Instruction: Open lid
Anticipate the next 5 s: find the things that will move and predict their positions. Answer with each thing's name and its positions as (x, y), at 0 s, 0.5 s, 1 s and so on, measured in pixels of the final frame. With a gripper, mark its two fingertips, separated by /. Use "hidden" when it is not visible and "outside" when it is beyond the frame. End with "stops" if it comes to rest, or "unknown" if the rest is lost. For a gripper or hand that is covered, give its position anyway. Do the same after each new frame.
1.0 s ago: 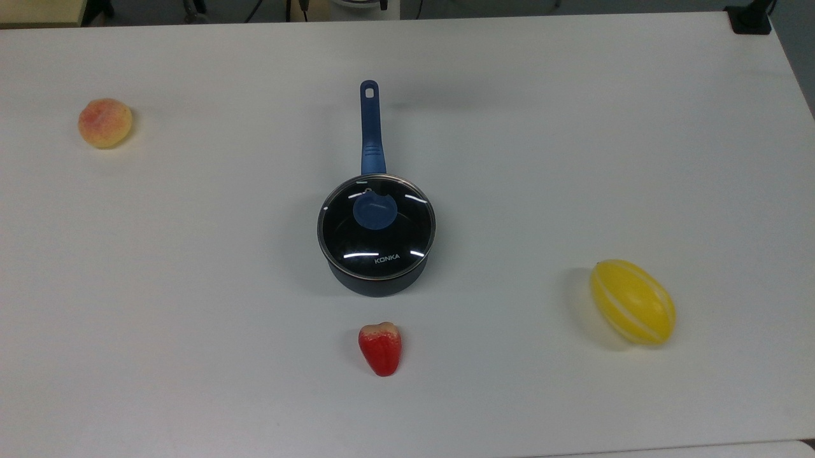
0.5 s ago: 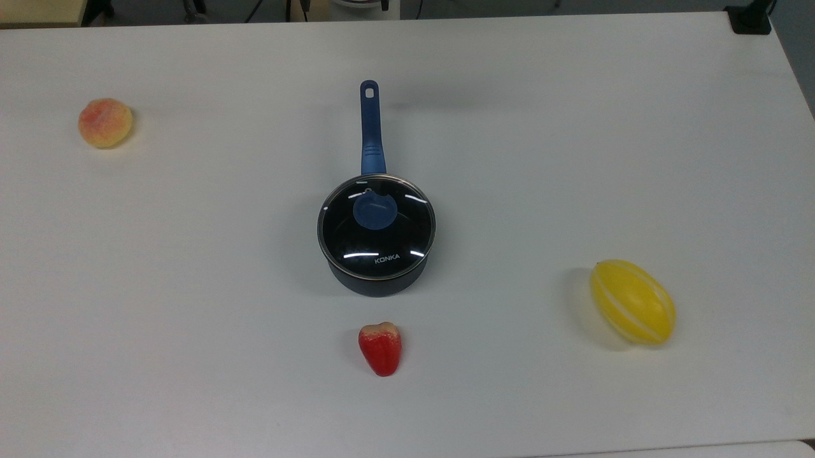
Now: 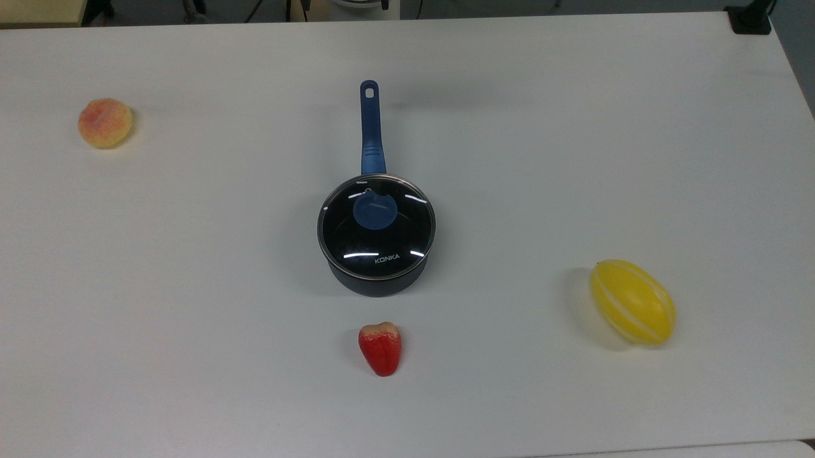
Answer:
glass lid with blue knob: (376, 225) (376, 225) (376, 225) (376, 225) (376, 225) (376, 225) (375, 225) (376, 224) (380, 222) (376, 175) (385, 85)
gripper: (309, 7)/(381, 6) (306, 11)/(377, 10) (302, 78)/(373, 78) (313, 148)/(381, 152) (336, 187)/(398, 202) (338, 199)/(399, 215) (343, 210)/(402, 225) (354, 217)/(395, 227) (359, 214)/(400, 224) (351, 169)/(395, 179) (360, 71)/(407, 73)

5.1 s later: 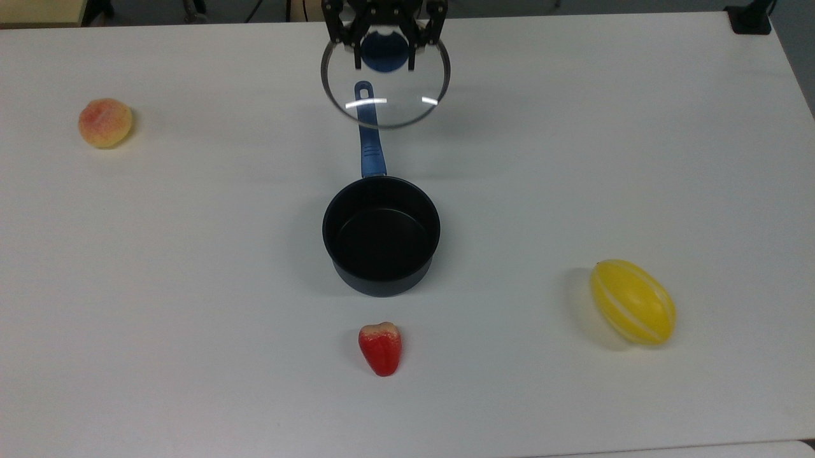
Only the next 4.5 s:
glass lid with blue knob: (386, 75) (402, 29) (418, 29) (430, 57) (439, 92) (445, 115) (445, 124) stops
gripper: (361, 63)/(407, 63) (384, 23)/(425, 19) (405, 25)/(441, 19) (419, 59)/(453, 51) (428, 95)/(461, 87) (433, 117)/(466, 109) (430, 122)/(468, 113) (426, 115)/(476, 106) (427, 58)/(485, 52) outside

